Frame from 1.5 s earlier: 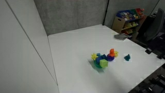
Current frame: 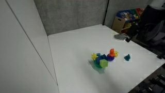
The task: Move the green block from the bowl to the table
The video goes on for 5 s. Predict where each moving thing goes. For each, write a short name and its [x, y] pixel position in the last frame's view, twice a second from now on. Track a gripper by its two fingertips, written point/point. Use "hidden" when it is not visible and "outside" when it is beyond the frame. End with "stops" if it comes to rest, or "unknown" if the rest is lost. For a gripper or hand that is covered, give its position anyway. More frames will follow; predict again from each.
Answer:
light green block: [104, 63] [104, 63] [104, 63] [104, 63] [104, 63] [104, 63] [103, 63] [103, 59] [103, 49] [109, 40] [118, 36]
yellow toy gear: [94, 56] [94, 56] [94, 56] [94, 56] [94, 56] [94, 56] [94, 56] [93, 57] [90, 59] stops
gripper: [140, 38]/[128, 41] [126, 43]/[115, 45] [116, 49]/[107, 50] [113, 54]/[104, 56] [112, 58]/[103, 60] [109, 60]/[101, 63] [107, 61]/[101, 63] [105, 58]/[100, 59] [106, 48]/[101, 48] [112, 39]/[107, 38] [122, 35]/[117, 34]

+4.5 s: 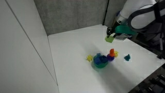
light green block: [110, 39] [118, 36] [128, 39] [133, 47] [134, 55] [132, 58] [129, 58] [126, 58] [127, 60] [127, 61] [127, 62]
gripper: [113, 38]/[108, 38] [122, 35]/[117, 34] [132, 38]/[126, 37] [137, 47]/[131, 46] [138, 55]/[133, 54] [136, 57]/[130, 57] [132, 56]/[127, 56] [130, 57]/[125, 57] [133, 55]/[124, 54] [132, 49]/[123, 48] [131, 44]/[121, 43]

